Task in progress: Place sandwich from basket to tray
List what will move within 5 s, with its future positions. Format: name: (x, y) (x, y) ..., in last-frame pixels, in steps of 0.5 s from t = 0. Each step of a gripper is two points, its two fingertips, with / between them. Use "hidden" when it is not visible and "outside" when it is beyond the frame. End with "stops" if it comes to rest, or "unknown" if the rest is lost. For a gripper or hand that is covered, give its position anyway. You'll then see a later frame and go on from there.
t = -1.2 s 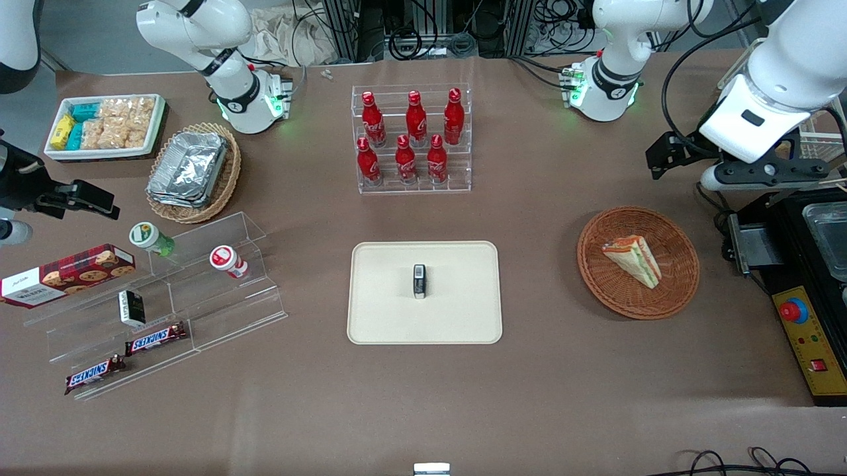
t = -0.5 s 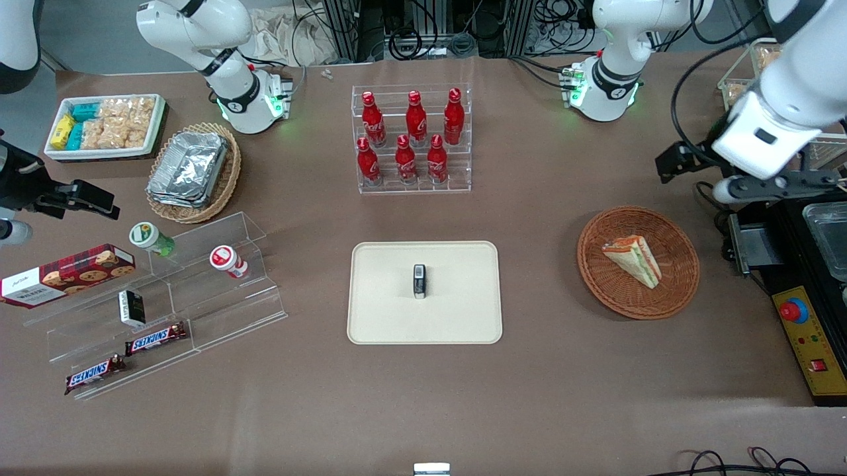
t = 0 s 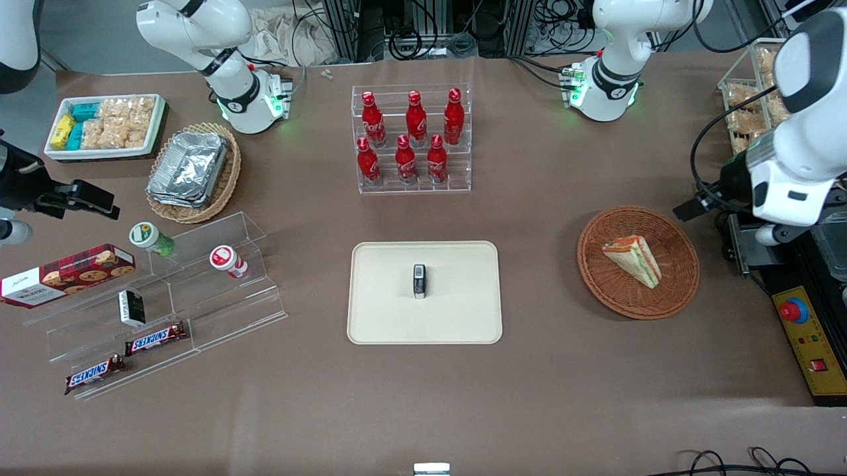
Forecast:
wrapped triangular sandwich: (634, 259) (634, 259) (634, 259) (634, 259) (635, 254) (597, 250) (529, 251) (494, 266) (482, 276) stops
gripper: (680, 215)/(718, 191) (645, 248)/(669, 220) (628, 261)/(648, 233) (620, 269)/(640, 244) (627, 264)/(635, 255) (604, 231)/(612, 227) (513, 225)/(522, 224) (485, 254)/(493, 255) (476, 267)/(484, 267) (465, 269)/(490, 271) (460, 256)/(500, 254)

